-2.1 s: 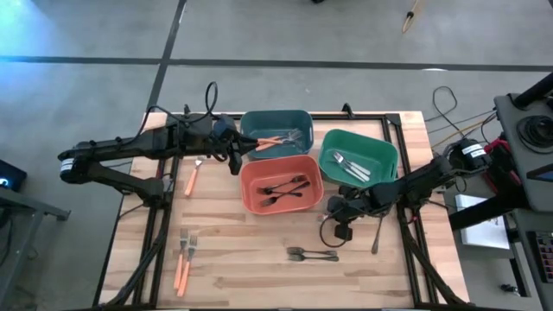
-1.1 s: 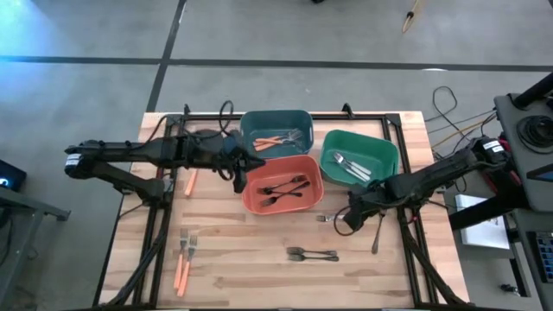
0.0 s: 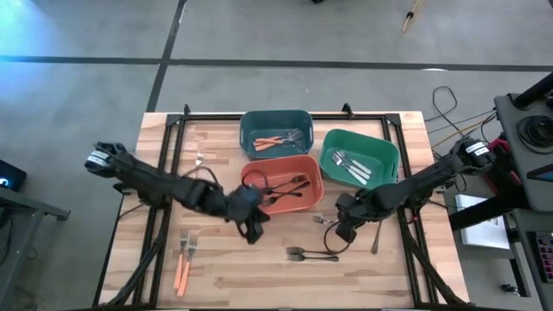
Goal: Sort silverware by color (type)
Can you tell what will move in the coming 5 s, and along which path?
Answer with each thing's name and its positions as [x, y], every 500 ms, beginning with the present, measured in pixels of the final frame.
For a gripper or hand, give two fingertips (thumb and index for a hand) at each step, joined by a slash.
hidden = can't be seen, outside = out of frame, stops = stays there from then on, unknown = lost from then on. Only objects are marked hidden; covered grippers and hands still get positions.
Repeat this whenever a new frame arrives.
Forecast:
silver fork: [338, 223] [338, 223] [338, 223] [338, 224] [338, 228] [339, 212] [341, 190] [348, 172] [359, 163] [357, 165] [357, 168]
robot's left gripper: [270, 217]/[270, 217] [265, 229]/[265, 229] [266, 227]/[266, 227] [266, 226]/[266, 226] [266, 225]/[266, 225] [266, 224]/[266, 224] [255, 203]/[255, 203] [250, 176]/[250, 176] [250, 173]/[250, 173] [250, 166]/[250, 166] [247, 160]/[247, 160]
robot's right gripper: [345, 221]/[345, 221] [349, 230]/[349, 230] [340, 225]/[341, 219] [335, 229]/[339, 219] [339, 230]/[340, 229] [342, 230]/[343, 228] [339, 218]/[339, 216] [346, 155]/[347, 153] [363, 165]/[364, 164] [350, 161]/[350, 160] [344, 151]/[345, 150]

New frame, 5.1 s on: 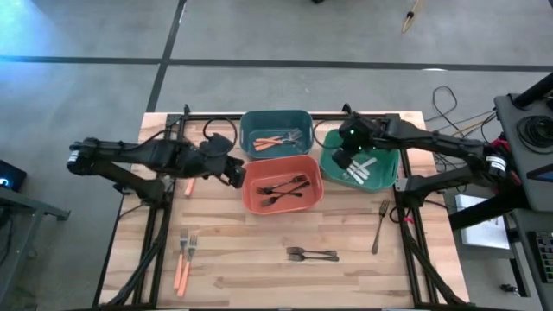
fork with orange handle: [194, 174] [194, 174] [194, 174] [194, 174] [195, 174] [210, 159] [233, 135] [255, 117] [266, 123] [272, 129] [280, 141]
robot's left gripper: [244, 161]/[244, 161] [213, 173]/[213, 173] [203, 175]/[203, 175] [192, 167]/[196, 168] [194, 172]/[199, 174] [197, 173]/[198, 173] [213, 142]/[214, 142] [258, 110]/[259, 111] [271, 121]/[272, 121] [271, 130]/[272, 131] [272, 130]/[273, 134]
robot's right gripper: [341, 146]/[341, 145] [335, 132]/[335, 131] [336, 129]/[336, 129] [327, 128]/[328, 127] [325, 129]/[326, 129] [325, 128]/[326, 128] [326, 128]/[327, 127] [332, 121]/[333, 121] stops

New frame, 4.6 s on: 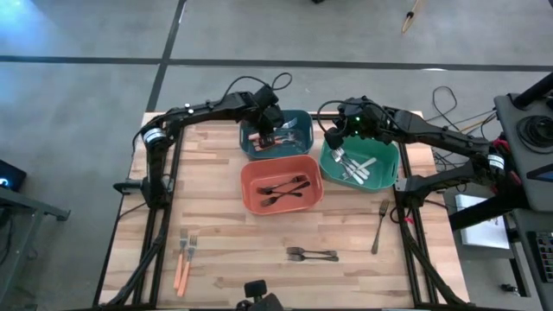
fork with orange handle: [273, 130] [282, 143] [279, 141] stops
hand on the left: outside outside outside outside outside outside outside outside [43, 22]/[60, 37] [82, 7]/[95, 23] outside
hand on the right: outside outside outside outside outside outside outside outside [207, 15]/[212, 21] [234, 12]/[240, 17] [230, 21]/[235, 26]
robot's left gripper: [272, 130]/[273, 131] [272, 130]/[273, 134] [273, 120]/[274, 123] [268, 113]/[270, 116] [271, 148]/[273, 152] [257, 164]/[259, 167] [254, 161]/[256, 164] [255, 160]/[256, 164] [258, 157]/[260, 161] stops
robot's right gripper: [333, 120]/[334, 120] [333, 121]/[334, 120] [335, 123]/[336, 123] [334, 141]/[335, 141] [334, 163]/[334, 162] [333, 181]/[334, 180] [347, 212]/[348, 211] [382, 233]/[383, 233] [383, 226]/[390, 225] [375, 223]/[384, 223] [374, 225]/[376, 225]

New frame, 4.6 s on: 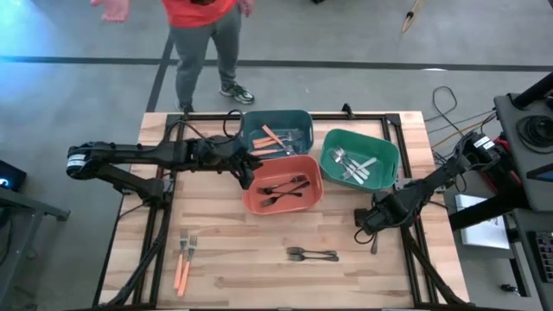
black fork: [378, 227] [371, 230] [365, 233] [350, 218] [323, 184] [303, 173] [290, 180] [284, 185] stops
hand on the right: [241, 11]/[247, 16] [227, 23]/[232, 29] [213, 35]/[217, 41] [182, 50]/[188, 55] [150, 55]/[157, 59] [184, 33]/[190, 38] [231, 12]/[236, 17] outside outside outside outside
robot's left gripper: [261, 160]/[263, 163] [261, 160]/[263, 163] [263, 158]/[265, 161] [266, 149]/[268, 152] [262, 137]/[263, 141] [234, 118]/[236, 123] [233, 120]/[235, 124] [233, 136]/[236, 139] [216, 159]/[219, 161] [204, 183]/[208, 185] [201, 200]/[205, 201]
robot's right gripper: [372, 225]/[381, 225] [374, 225]/[375, 225] [368, 232]/[368, 232] [349, 228]/[349, 228] [308, 167]/[308, 167] [290, 166]/[290, 165] [290, 178]/[290, 178] [280, 181]/[280, 181] [280, 182]/[280, 181] [281, 183]/[281, 181] [280, 181]/[282, 173]

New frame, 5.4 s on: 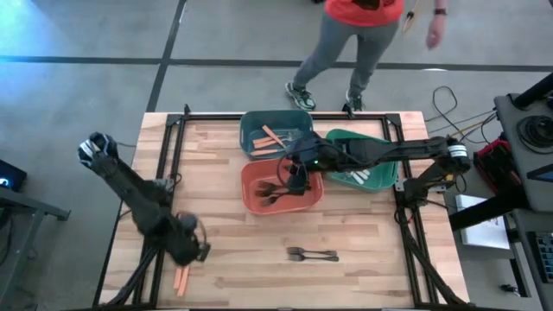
fork with orange handle: [188, 266] [188, 266] [188, 266] [188, 266] [188, 267] [188, 268] hidden [241, 110] [256, 110] [270, 123] [275, 134]
hand on the right: [428, 41]/[430, 48] [423, 47]/[426, 54] [409, 43]/[412, 50] [392, 32]/[394, 39] [392, 33]/[395, 39] [394, 33]/[396, 39] outside outside outside outside outside
robot's left gripper: [188, 253]/[192, 254] [184, 266]/[189, 268] [186, 267]/[192, 269] [186, 266]/[194, 268] [191, 268]/[192, 268] [195, 267]/[196, 267] [212, 227]/[213, 227] [236, 137]/[237, 137] [261, 102]/[262, 103] [276, 122]/[276, 123] [275, 130]/[275, 131]
robot's right gripper: [283, 167]/[286, 159] [284, 166]/[286, 160] [284, 169]/[286, 162] [284, 169]/[286, 162] [284, 169]/[286, 162] [285, 169]/[287, 162] [288, 164]/[290, 158] [296, 157]/[298, 152] [302, 152]/[304, 147] stops

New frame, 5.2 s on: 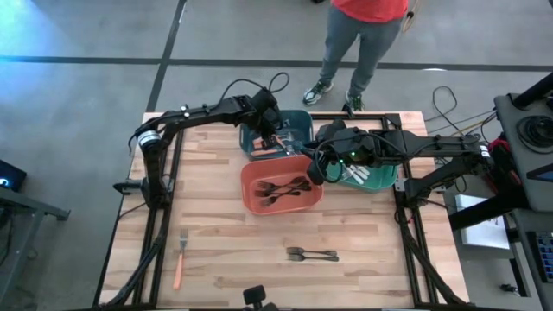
fork with orange handle: [276, 136] [278, 142] [280, 147] stops
robot's left gripper: [274, 131]/[275, 133] [274, 132]/[275, 134] [273, 131]/[275, 135] [271, 123]/[273, 128] [269, 145]/[272, 150] [261, 161]/[263, 167] stops
robot's right gripper: [302, 150]/[304, 146] [302, 150]/[304, 146] [302, 151]/[304, 146] [306, 145]/[308, 141] [304, 130]/[307, 126] [298, 151]/[300, 148] [322, 236]/[323, 230] [324, 262]/[324, 258] [312, 256]/[312, 253] [310, 254]/[311, 245] [313, 252]/[314, 244]

